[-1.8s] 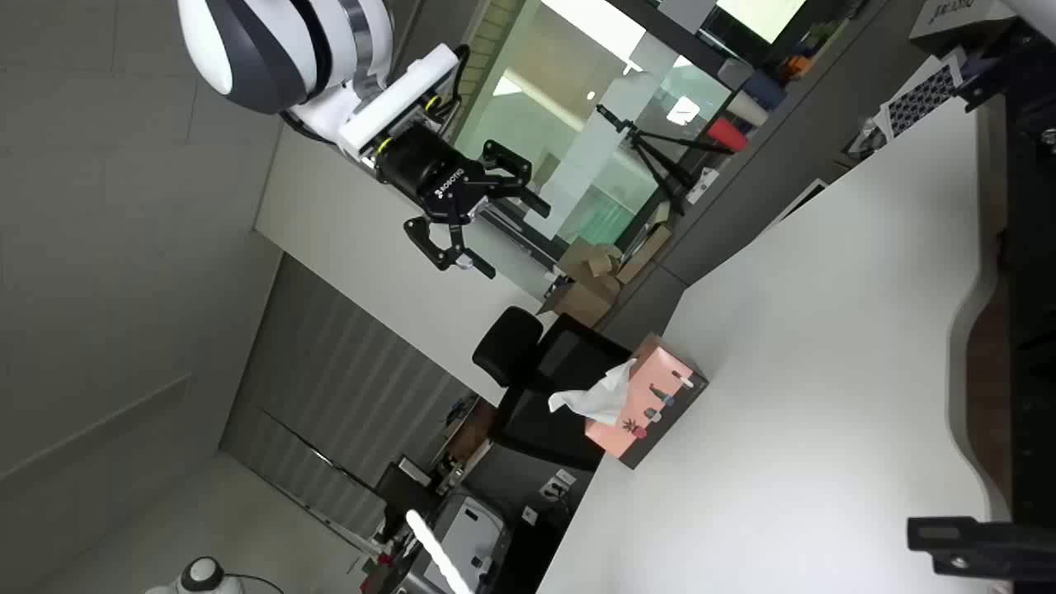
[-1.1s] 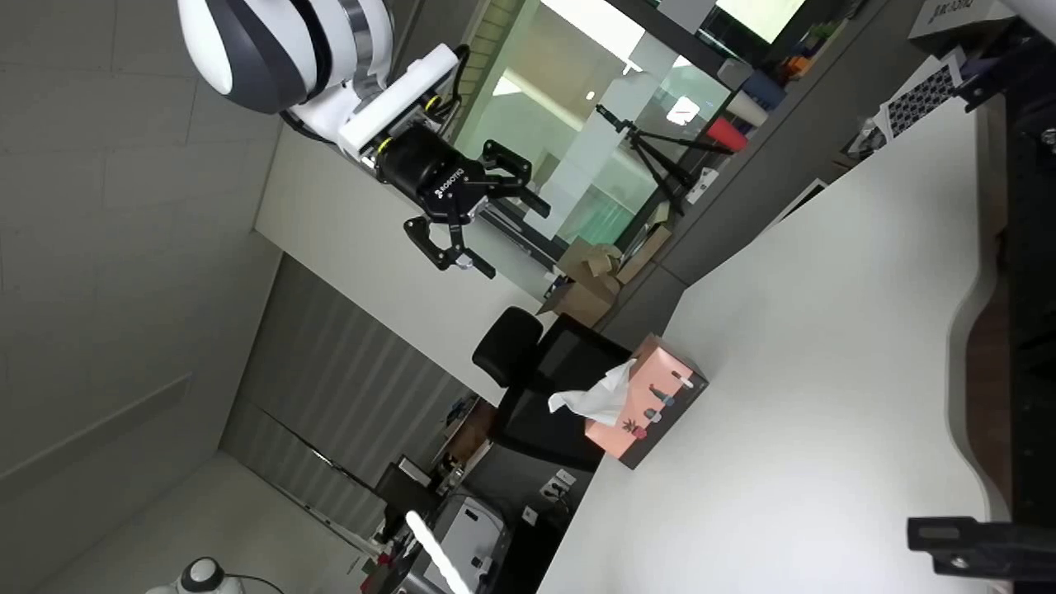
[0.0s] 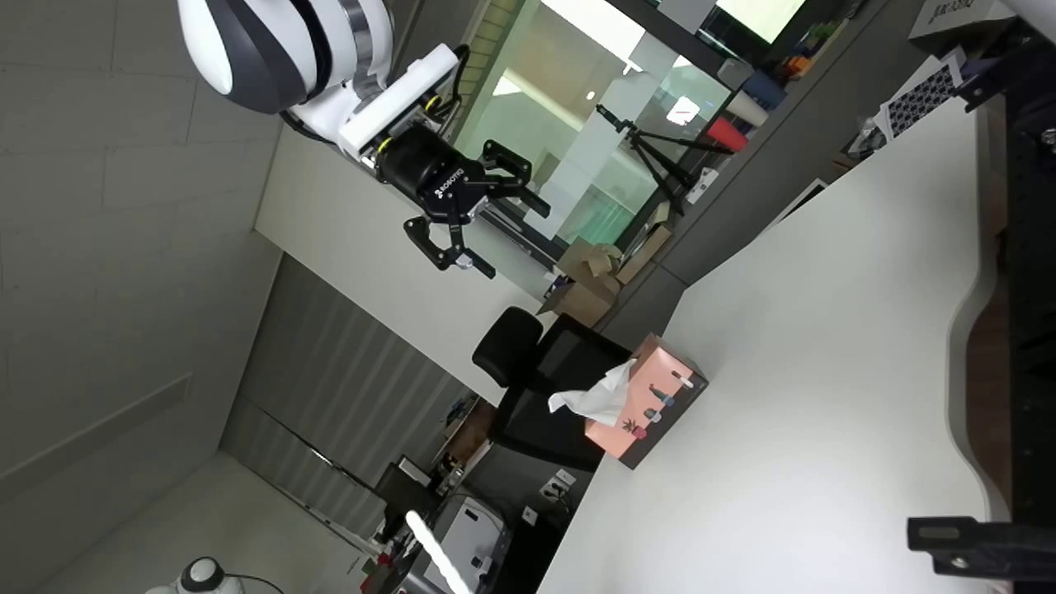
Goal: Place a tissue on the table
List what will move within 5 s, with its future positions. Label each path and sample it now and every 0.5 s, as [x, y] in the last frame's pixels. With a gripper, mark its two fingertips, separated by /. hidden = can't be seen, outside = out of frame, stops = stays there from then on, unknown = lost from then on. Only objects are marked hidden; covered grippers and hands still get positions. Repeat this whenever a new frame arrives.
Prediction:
black two-finger gripper: [548, 213]/[492, 276] [551, 211]/[500, 271] [554, 239]/[513, 293] [545, 276]/[505, 324] [541, 284]/[502, 330] [541, 284]/[502, 330] [548, 288]/[509, 334] [563, 315]/[527, 362] [573, 342]/[538, 390] [577, 359]/[543, 406] [578, 360]/[543, 408]

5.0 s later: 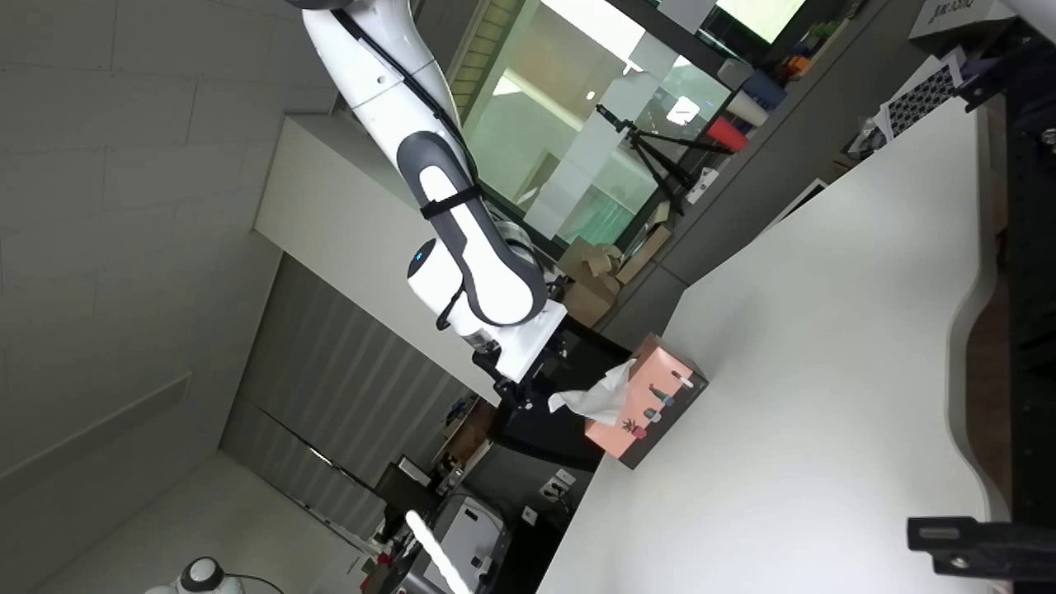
white tissue: [599, 398] [599, 398] [599, 398] [599, 398] [599, 398] [601, 396] [603, 394] [588, 392] [553, 390] [518, 389] [513, 413]
black two-finger gripper: [578, 360]/[543, 408] [578, 360]/[543, 408] [582, 357]/[547, 406] [587, 372]/[554, 421] [595, 379]/[566, 431] [596, 387]/[577, 422] [596, 395]/[588, 411] [577, 394]/[575, 398] [537, 381]/[535, 386] [497, 369]/[496, 374] [488, 384]/[486, 389]

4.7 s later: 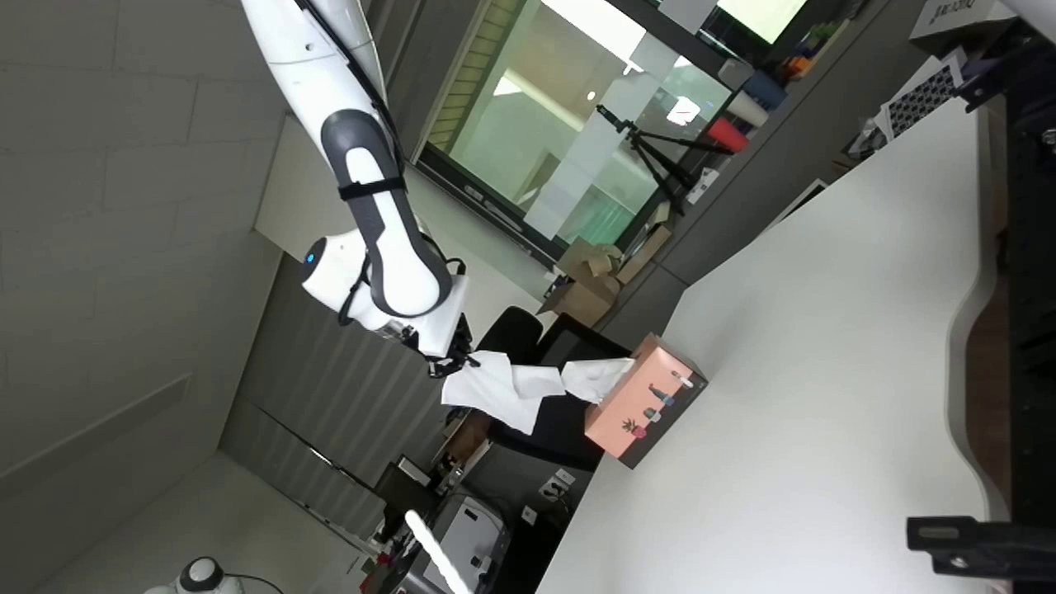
white tissue: [502, 388] [524, 434] [545, 481] [570, 524] [613, 506] [616, 495] [602, 500] [603, 500] [607, 493] [630, 486] [660, 505]
black two-finger gripper: [478, 363]/[477, 368] [497, 403]/[495, 407] [516, 443]/[513, 447] [536, 478]/[532, 482] [568, 457]/[563, 461] [568, 449]/[563, 453] [554, 450]/[549, 454] [555, 450]/[550, 453] [559, 442]/[554, 445] [579, 430]/[574, 433] [612, 455]/[607, 458]

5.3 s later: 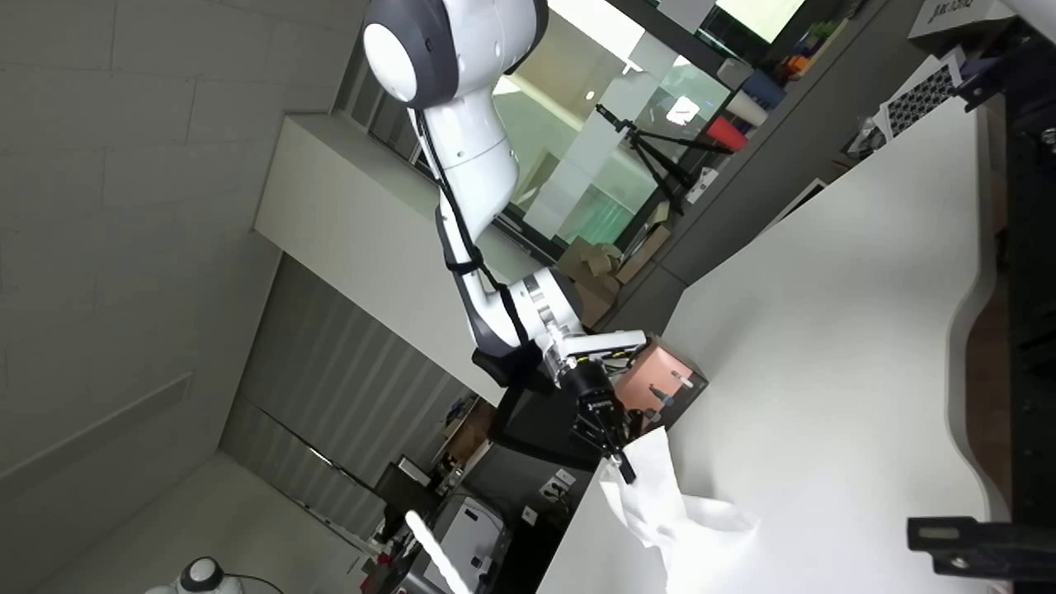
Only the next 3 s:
white tissue: [680, 523] [673, 530] [666, 537] [664, 541] [673, 552] stops
black two-finger gripper: [634, 479]/[629, 482] [633, 471]/[616, 493] [632, 463]/[604, 504] [630, 457]/[599, 505] [608, 462]/[577, 509] [594, 465]/[561, 513] [592, 465]/[559, 513]

